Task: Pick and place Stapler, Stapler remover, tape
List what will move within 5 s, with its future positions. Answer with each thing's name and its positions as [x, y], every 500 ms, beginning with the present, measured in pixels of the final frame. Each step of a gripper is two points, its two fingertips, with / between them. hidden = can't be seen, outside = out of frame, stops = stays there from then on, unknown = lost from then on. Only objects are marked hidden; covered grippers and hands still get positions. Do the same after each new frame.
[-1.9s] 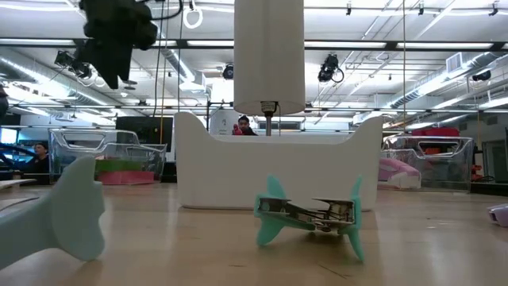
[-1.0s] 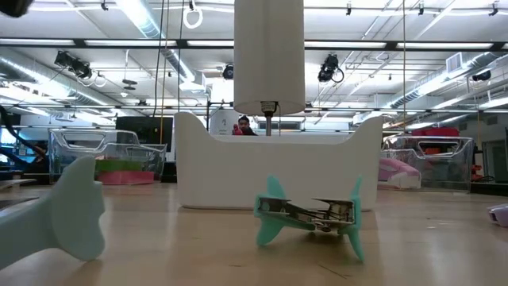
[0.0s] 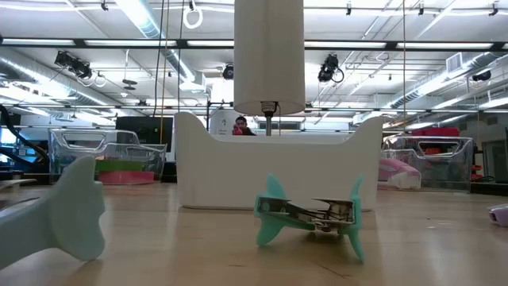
black stapler: hidden hidden [99, 11] [177, 6] [208, 2] [216, 1] [222, 2] [228, 2] [251, 4] [320, 33] [391, 63]
robot's left gripper: outside outside [70, 31]/[70, 27] outside outside outside outside outside outside stops
robot's right gripper: outside outside outside outside outside outside outside outside outside [320, 15]/[324, 22] [392, 54]/[397, 56]

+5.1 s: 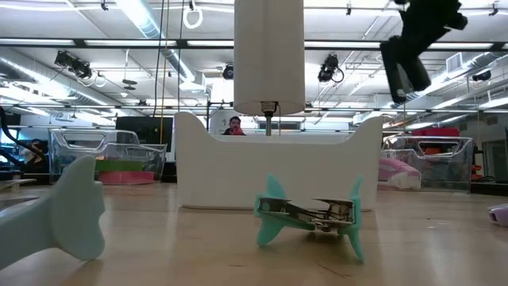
black stapler: [404, 69] [420, 101] [431, 133] [435, 157] [436, 166] stops
robot's left gripper: outside outside outside outside outside outside outside [222, 1]/outside stops
robot's right gripper: [399, 60]/[405, 62] [412, 88]/[418, 87] [425, 127]/[432, 127] [427, 152]/[434, 152] [418, 154]/[441, 155] [418, 154]/[442, 155] [387, 121]/[406, 132] [369, 43]/[375, 76] outside/[439, 11] outside outside

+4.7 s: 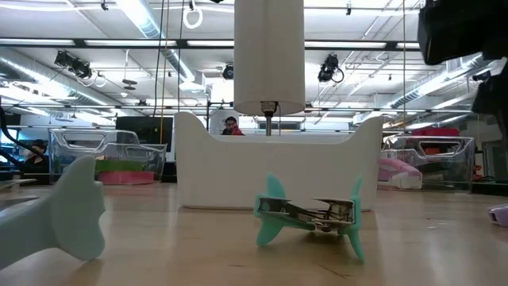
purple staple remover: [502, 215] [502, 215] [502, 216] [503, 216] [505, 217] [505, 217] [505, 217] [506, 217] [491, 195] [427, 123] [348, 65]
white plastic bin: [278, 168] [278, 168] [278, 168] [278, 168] [278, 168] [278, 168] [278, 168] [278, 168] [278, 168] [272, 168] [264, 168]
robot's right gripper: outside outside outside outside outside outside outside outside outside [408, 119]/[408, 119] [335, 59]/[335, 59]

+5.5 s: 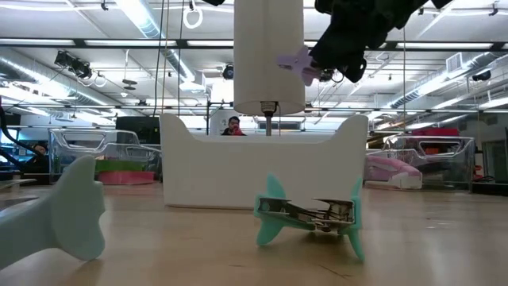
light blue staple remover: [38, 216] [38, 216] [38, 216] [38, 216] [38, 216] [38, 216] [47, 219] [56, 221] [63, 222] [84, 221] [128, 218]
robot's left gripper: [220, 5]/[224, 3] [219, 8]/[222, 6] [196, 25]/[193, 16] [24, 36]/outside [20, 77]/outside [45, 193]/outside [21, 222]/outside [5, 225]/outside [48, 206]/outside [102, 178]/outside [118, 231]/outside
robot's right gripper: [305, 67]/[305, 68] [305, 61]/[304, 68] [298, 48]/[297, 57] [293, 40]/[292, 49] stops

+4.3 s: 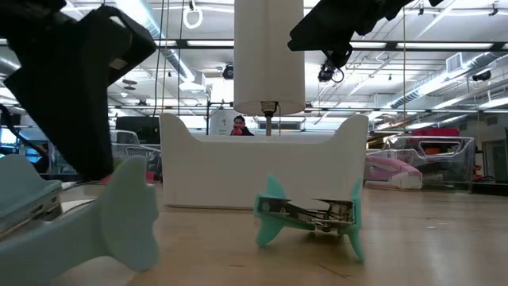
light blue staple remover: [67, 222] [111, 219] [155, 216] [198, 213] [198, 213] [198, 213] [246, 215] [271, 216] [275, 198] [238, 100] [246, 24]
robot's left gripper: [99, 183]/outside [113, 225]/outside [53, 274]/[46, 277] [79, 260]/[66, 267] [152, 212]/[95, 246] [210, 174]/[158, 198] [249, 162]/[189, 161] [264, 163]/[223, 163] [255, 168]/[230, 168] [227, 29]/[206, 6] [237, 12]/[236, 7]

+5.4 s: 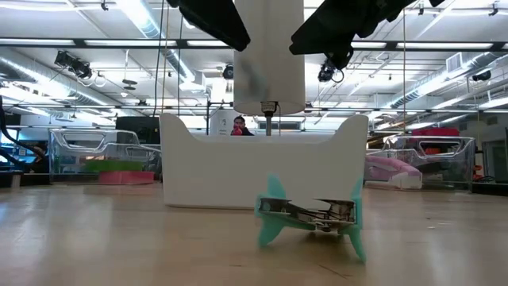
green staple remover: [310, 216] [310, 216] [310, 216] [310, 216] [310, 216] [319, 203] [339, 212] [339, 212] [339, 212] [340, 212] [344, 212]
robot's left gripper: [244, 50]/[248, 45] [249, 39]/[249, 15] [259, 54]/[254, 5] [267, 141]/[274, 114] [259, 186]/[276, 174] [266, 208]/[284, 203] [273, 226]/[280, 226] [275, 201]/[274, 204] [291, 191]/[282, 211] [301, 188]/[289, 209] [319, 177]/[312, 192]

